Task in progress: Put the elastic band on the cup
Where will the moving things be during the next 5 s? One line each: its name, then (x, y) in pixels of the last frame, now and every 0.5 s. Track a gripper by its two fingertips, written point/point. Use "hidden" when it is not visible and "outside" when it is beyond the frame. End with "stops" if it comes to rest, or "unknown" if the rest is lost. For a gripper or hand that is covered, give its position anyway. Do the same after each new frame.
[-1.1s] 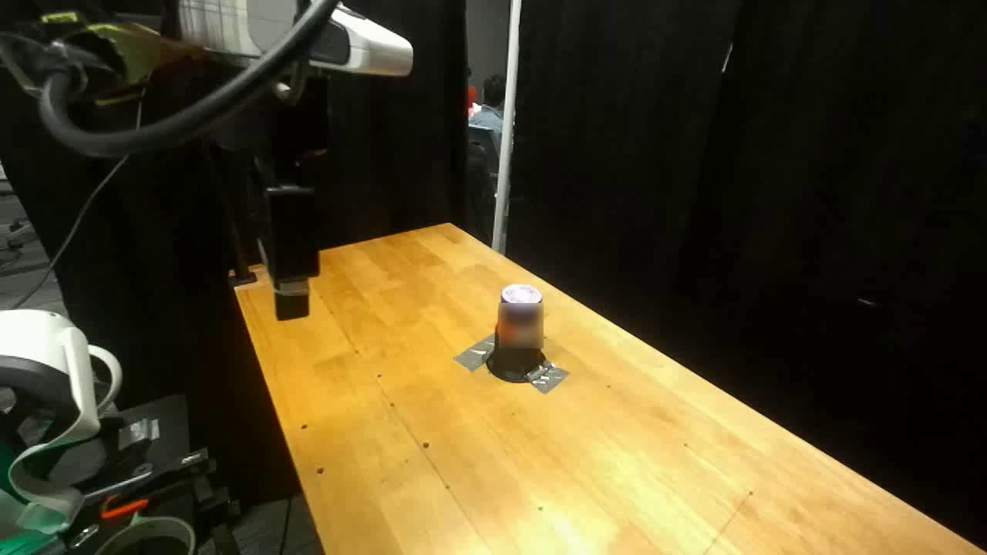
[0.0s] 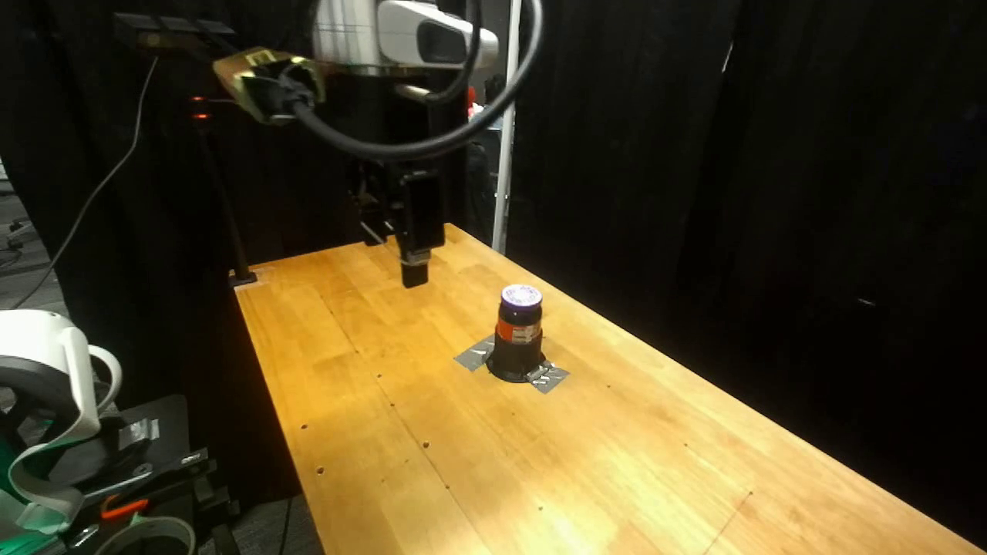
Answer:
thin elastic band: (395, 247) (457, 249) (514, 257) (525, 276) (531, 288) (530, 295) (528, 299) (523, 300) (514, 297) (503, 303) (499, 310)
gripper: (416, 284)/(378, 246) (512, 264)/(467, 236) (538, 278)/(498, 254) (546, 299)/(509, 274) (549, 311)/(513, 285) (547, 321)/(511, 294) (544, 327)/(509, 299) (540, 329)/(505, 301) (534, 321)/(498, 295) (513, 327)/(478, 300) (508, 333)/(487, 317)

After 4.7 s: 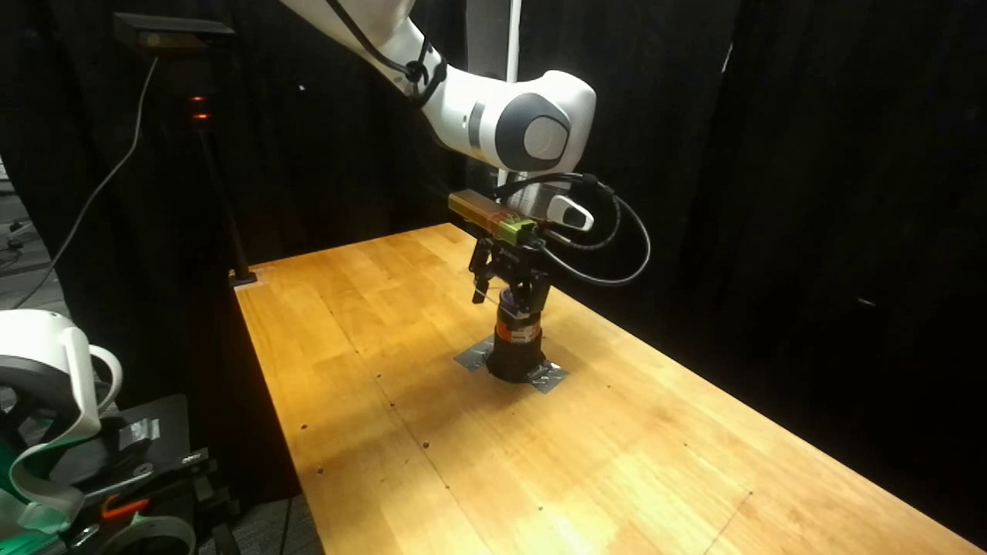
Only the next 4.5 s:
gripper: (512, 329)/(478, 303) (503, 333)/(489, 323) (494, 334)/(486, 328) (492, 331)/(485, 326) (498, 324)/(490, 320) (500, 312)/(491, 308) (476, 326)/(467, 323) (518, 275)/(508, 273) (510, 304)/(496, 300) (490, 349)/(451, 329)

